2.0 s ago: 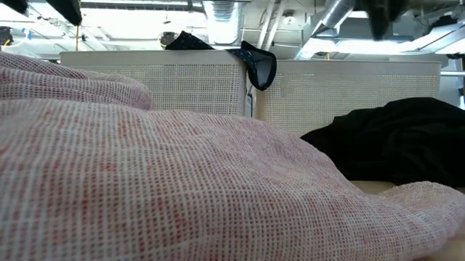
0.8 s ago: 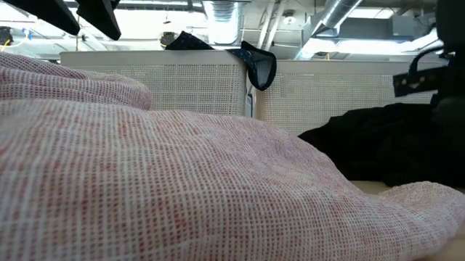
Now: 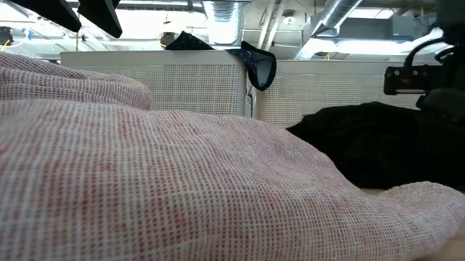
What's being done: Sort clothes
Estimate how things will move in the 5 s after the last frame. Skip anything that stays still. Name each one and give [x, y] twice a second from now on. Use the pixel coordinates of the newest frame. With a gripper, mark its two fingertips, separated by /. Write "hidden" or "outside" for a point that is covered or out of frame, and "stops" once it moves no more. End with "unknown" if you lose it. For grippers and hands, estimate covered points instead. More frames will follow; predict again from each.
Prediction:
black garment: [385, 146] [374, 125] [331, 98] [325, 93] [301, 84] [264, 73] [228, 62] [213, 50] [190, 37] [169, 37] [182, 49]
navy patterned garment: [227, 58] [227, 58] [227, 58] [227, 58] hidden hidden hidden hidden [245, 59] [248, 62] [248, 64]
pink woven garment: [185, 178] [195, 177] stops
robot's left gripper: [121, 34]/[82, 30] [148, 12]/[116, 6] outside [247, 22]/[237, 7] [273, 6]/outside outside outside outside outside outside [176, 56]/[176, 56]
robot's right gripper: [414, 175]/[413, 175] [355, 99]/[355, 99] outside outside outside outside outside outside outside outside outside

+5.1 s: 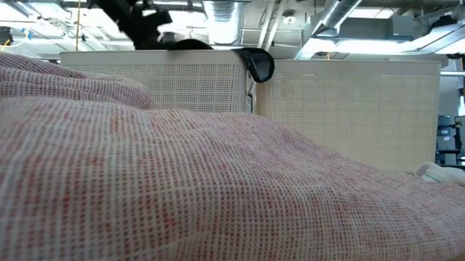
navy patterned garment: [248, 64] [248, 64] [248, 64] [247, 63] [246, 56] [246, 53] [245, 54] [245, 55] [242, 48] [230, 32] [219, 32]
robot's left gripper: [174, 68]/[174, 68] [166, 90]/[166, 90] [165, 90]/[165, 92] [165, 88]/[165, 91] [163, 59]/[164, 60] [158, 53]/[158, 53] outside outside outside [124, 18]/[105, 5] [122, 39]/[101, 27]
robot's right gripper: outside [274, 36]/[277, 34] [258, 49]/[261, 47] [254, 62]/[256, 59] [243, 20]/[243, 20] [230, 3]/[231, 3] [248, 27]/[252, 28] [237, 59]/[241, 57] [237, 39]/[237, 39] [217, 5]/[217, 5] outside

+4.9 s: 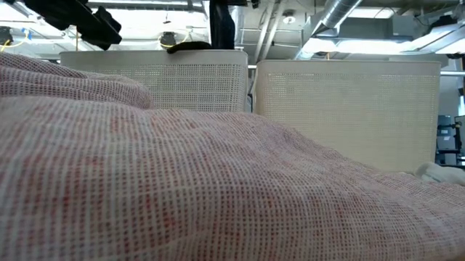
navy patterned garment: [222, 29] [210, 45] hidden hidden hidden hidden hidden hidden hidden hidden hidden
pink woven garment: [193, 178] [193, 178] [193, 178] [193, 178] [193, 178] [193, 178] [193, 178] [194, 177] [196, 177] [198, 176] [157, 152]
robot's left gripper: [121, 39]/[100, 26] [123, 38]/[103, 24] [123, 39]/[104, 24] [122, 40]/[103, 24] [119, 44]/[100, 28] [108, 42]/[84, 26] [66, 37]/outside [55, 86]/outside [49, 167]/outside [10, 206]/outside [80, 97]/[72, 97]
robot's right gripper: outside [190, 25]/[190, 25] [171, 76]/[171, 76] [161, 110]/[161, 111] [160, 84]/[163, 88] outside outside outside outside outside outside

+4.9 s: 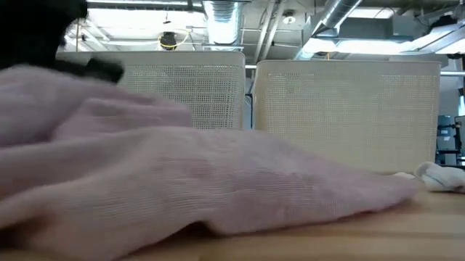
pink woven garment: [160, 171] [148, 74] [146, 31] [171, 27] [160, 45] hidden hidden hidden hidden hidden hidden
robot's left gripper: [58, 139]/[47, 140] outside outside outside [165, 18]/[165, 19] [167, 80]/[167, 81] [171, 121]/[170, 122] [172, 105]/[170, 107] [168, 48]/[164, 46] [154, 10]/[143, 0] outside
robot's right gripper: outside outside outside outside outside outside outside outside outside outside/[375, 6] [438, 91]/[413, 86]

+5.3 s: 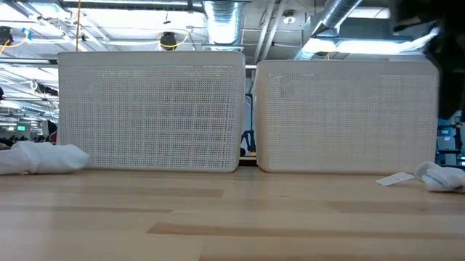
white striped socks: [443, 178] [442, 177] [439, 177] [427, 169] [366, 112] [286, 37] [261, 22] [246, 14] [251, 13] [257, 9] hidden
robot's right gripper: outside/[446, 115] outside outside [448, 175]/[447, 175] [364, 101]/[364, 101] outside outside outside outside outside/[285, 9] outside

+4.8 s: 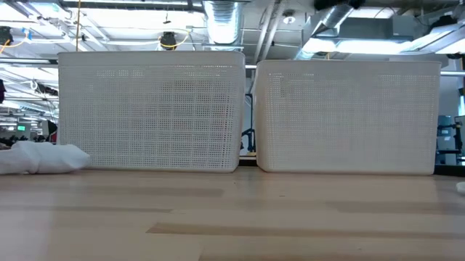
plain white socks: [41, 159] [41, 159] [41, 159] [41, 159] [41, 159] [41, 159] [41, 159] [41, 159] [43, 160] [48, 152] [53, 141]
robot's left gripper: outside outside [298, 42]/[298, 42] [293, 65]/[296, 63] [245, 3]/outside outside [42, 56]/outside [13, 124]/outside [40, 145]/[22, 150] [30, 163]/[23, 165] [53, 143]/[53, 143]
robot's right gripper: outside/[321, 2] outside outside outside outside outside outside outside outside outside outside

